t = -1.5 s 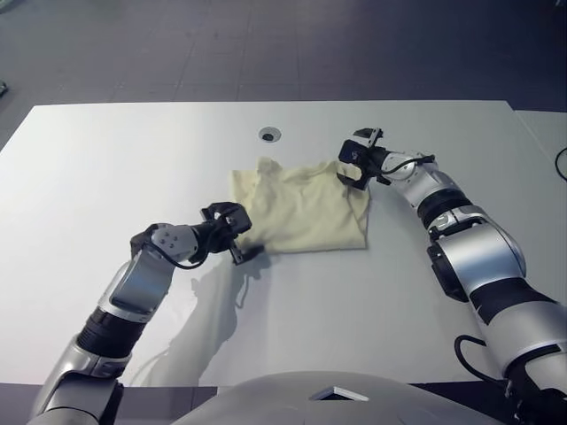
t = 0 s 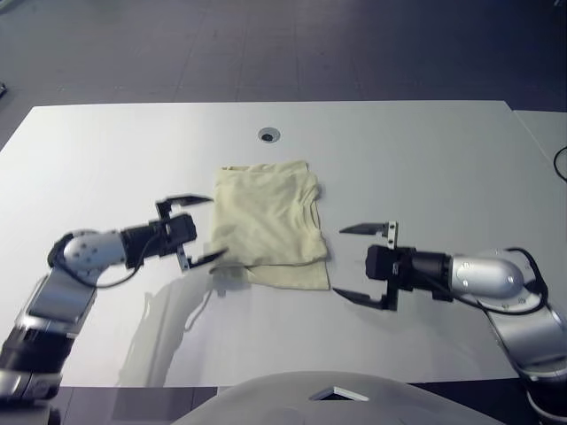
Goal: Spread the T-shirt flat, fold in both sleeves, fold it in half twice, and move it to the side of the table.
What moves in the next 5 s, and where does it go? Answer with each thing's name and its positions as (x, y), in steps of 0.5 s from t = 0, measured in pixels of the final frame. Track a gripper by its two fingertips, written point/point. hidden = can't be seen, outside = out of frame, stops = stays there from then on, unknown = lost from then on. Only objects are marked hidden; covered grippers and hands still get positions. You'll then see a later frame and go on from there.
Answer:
pale yellow T-shirt: (268, 228) (268, 228) (268, 228) (268, 228) (269, 228) (270, 229) (270, 231) (270, 236) (271, 246) (290, 272) (289, 259)
left gripper: (214, 199)/(228, 250) (214, 245)/(205, 289) (208, 241)/(201, 280) (217, 247)/(210, 281) (233, 249)/(224, 277) (238, 261)/(233, 278) (242, 272)/(241, 279) (244, 283)/(243, 287) (246, 300)/(245, 305) (253, 324)/(254, 333) (245, 276)/(250, 286)
right gripper: (339, 231)/(332, 288) (348, 265)/(346, 326) (343, 273)/(346, 331) (340, 269)/(343, 325) (338, 259)/(340, 311) (325, 245)/(332, 290) (315, 237)/(326, 271) (320, 256)/(328, 268) (330, 276)/(336, 281) (355, 305)/(352, 314) (343, 259)/(339, 265)

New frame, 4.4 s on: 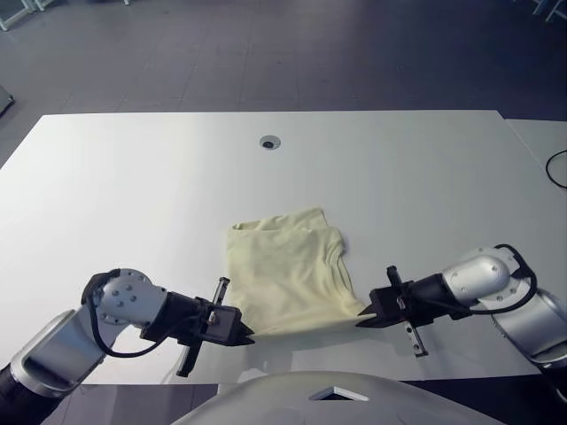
pale yellow T-shirt: (290, 274) (290, 260) (287, 252) (284, 248) (280, 244) (281, 236) (287, 224) (302, 210) (355, 191) (408, 172) (430, 165)
left gripper: (254, 333)/(255, 342) (246, 287)/(251, 297) (242, 230)/(246, 240) (238, 199)/(244, 214) (235, 167)/(241, 189) (227, 140)/(239, 168) (210, 121)/(237, 154) (190, 106)/(232, 140) (155, 107)/(214, 124) (119, 108)/(196, 107) (106, 116)/(190, 108)
right gripper: (357, 314)/(355, 325) (345, 266)/(341, 272) (334, 230)/(331, 236) (325, 193)/(319, 204) (316, 157)/(307, 172) (311, 146)/(301, 167) (313, 174)/(303, 203) (326, 191)/(311, 223) (384, 164)/(344, 185) (441, 137)/(378, 147) (460, 123)/(386, 131)

